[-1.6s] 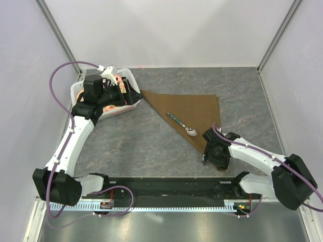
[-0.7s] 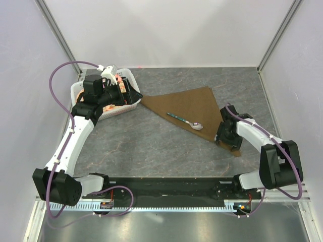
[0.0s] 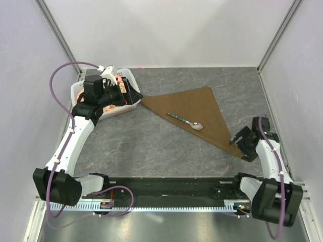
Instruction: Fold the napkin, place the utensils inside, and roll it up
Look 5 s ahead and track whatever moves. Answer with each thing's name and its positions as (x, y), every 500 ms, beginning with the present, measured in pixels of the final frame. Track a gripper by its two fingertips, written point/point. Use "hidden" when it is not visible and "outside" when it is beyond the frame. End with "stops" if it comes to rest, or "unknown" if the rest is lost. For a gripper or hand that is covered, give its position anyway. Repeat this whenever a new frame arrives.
brown cloth napkin: (195, 115) (195, 115) (195, 115) (195, 115) (195, 115) (195, 115) (196, 115) (196, 115) (201, 116) (205, 118) (206, 118)
spoon with green handle: (186, 122) (186, 122) (186, 122) (186, 122) (186, 122) (186, 122) (187, 122) (188, 122) (196, 125) (203, 128) (207, 130)
robot's right gripper: (230, 144)/(241, 157) (235, 147)/(242, 161) (234, 151)/(238, 162) (234, 146)/(238, 159) (233, 147)/(236, 159) (234, 151)/(235, 158) (235, 154)/(235, 156) (237, 154)/(237, 154) (251, 149)/(251, 149) (268, 144)/(268, 144) (250, 126)/(250, 126)

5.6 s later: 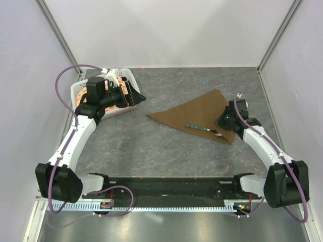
robot's left gripper: (133, 100)/(145, 98) (134, 100)/(145, 98) (134, 100)/(145, 98) (134, 100)/(145, 98) (134, 100)/(145, 99) (135, 101)/(147, 99) (136, 101)/(148, 100) (137, 102)/(148, 100) (137, 102)/(148, 100) (137, 104)/(148, 102) (140, 124)/(150, 117)
robot's right gripper: (216, 122)/(216, 122) (203, 123)/(203, 123) (199, 124)/(199, 124) (195, 125)/(195, 125) (189, 114)/(198, 116) (205, 113)/(213, 116) (199, 120)/(206, 122) (192, 125)/(198, 126) (188, 129)/(194, 130) (185, 125)/(192, 127) (184, 114)/(192, 115)

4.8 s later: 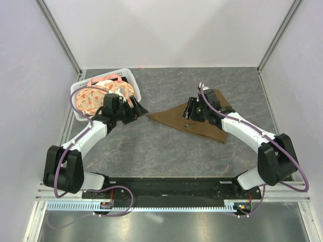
brown cloth napkin: (201, 116) (201, 116) (201, 116) (201, 116) (201, 116) (203, 117) (208, 117) (210, 117) stops
robot's left gripper: (137, 118)/(148, 112) (144, 125)/(151, 118) (149, 122)/(153, 115) (149, 119)/(152, 114) (151, 117)/(151, 116) (163, 109)/(163, 109) (197, 112)/(197, 112) (213, 120)/(213, 120) (218, 124)/(218, 124) (222, 127)/(222, 127) (222, 130)/(223, 131)
robot's right gripper: (183, 115)/(191, 117) (194, 106)/(202, 108) (195, 111)/(202, 113) (196, 111)/(203, 113) (196, 111)/(203, 113) (196, 113)/(203, 115) (199, 112)/(206, 114) (202, 113)/(210, 115) (207, 113)/(215, 116) (211, 114)/(220, 117) (212, 115)/(220, 118)

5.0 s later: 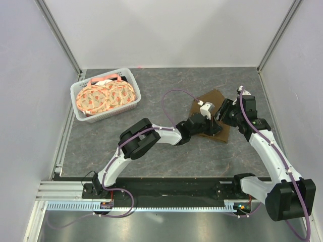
brown cloth napkin: (210, 117) (210, 117) (210, 117) (210, 117) (210, 117) (210, 117) (210, 117) (210, 117) (209, 117) (208, 118) (202, 120)
robot's left gripper: (223, 130)/(223, 130) (220, 133)/(230, 138) (208, 140)/(217, 148) (179, 128)/(190, 130) (179, 126)/(189, 126) (182, 129)/(189, 128) (187, 130)/(190, 129) (187, 130)/(191, 129) (191, 133)/(191, 133) (189, 133)/(189, 133) (178, 132)/(178, 132)
robot's right gripper: (212, 115)/(221, 118) (213, 117)/(222, 120) (221, 109)/(231, 114) (222, 129)/(231, 135) (224, 137)/(228, 139) (224, 138)/(226, 139) (224, 137)/(226, 139) (224, 137)/(225, 138) (223, 136)/(225, 138) (226, 132)/(233, 136) (198, 132)/(208, 130)

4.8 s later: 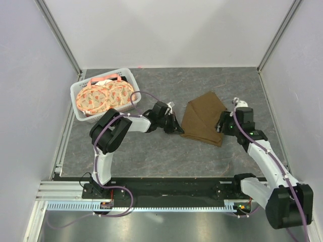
brown cloth napkin: (204, 119) (198, 121) (194, 122) (192, 122) (191, 125) (188, 129) (186, 131) stops
robot's left gripper: (183, 132)/(183, 132) (172, 132)/(172, 132) (170, 134)/(170, 134) (169, 134)/(169, 134) (162, 134)/(169, 131) (152, 139)/(161, 136) (156, 144)/(163, 139) (161, 146)/(163, 144) (164, 142)/(164, 142) (164, 140)/(164, 140) (162, 138)/(162, 138)
robot's right gripper: (215, 126)/(225, 127) (183, 139)/(192, 133) (180, 145)/(187, 137) (180, 144)/(185, 137) (179, 141)/(179, 141) (175, 146)/(175, 146) (174, 148)/(174, 148) (173, 147)/(173, 147) (170, 146)/(174, 139) (164, 152)/(171, 140) (169, 149)/(175, 140)

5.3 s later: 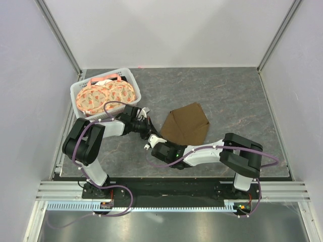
brown cloth napkin: (184, 131) (182, 133) (181, 136) (181, 137) (181, 138) (181, 138) (181, 137) (182, 133) (182, 131) stops
robot's left gripper: (162, 138)/(162, 138) (152, 134)/(160, 130) (141, 136)/(151, 132) (144, 136)/(152, 136) (153, 136)/(161, 140) (156, 139)/(162, 143) (159, 140)/(160, 141) (161, 138)/(161, 138) (161, 137)/(161, 137) (160, 138)/(160, 138) (158, 138)/(158, 138)
robot's right gripper: (173, 146)/(174, 144) (168, 150)/(168, 150) (169, 150)/(169, 150) (168, 152)/(168, 152) (168, 152)/(168, 152) (169, 152)/(169, 152) (169, 151)/(169, 151) (174, 141)/(179, 139) (180, 147)/(190, 139) (181, 160)/(189, 150) (185, 157)/(186, 156)

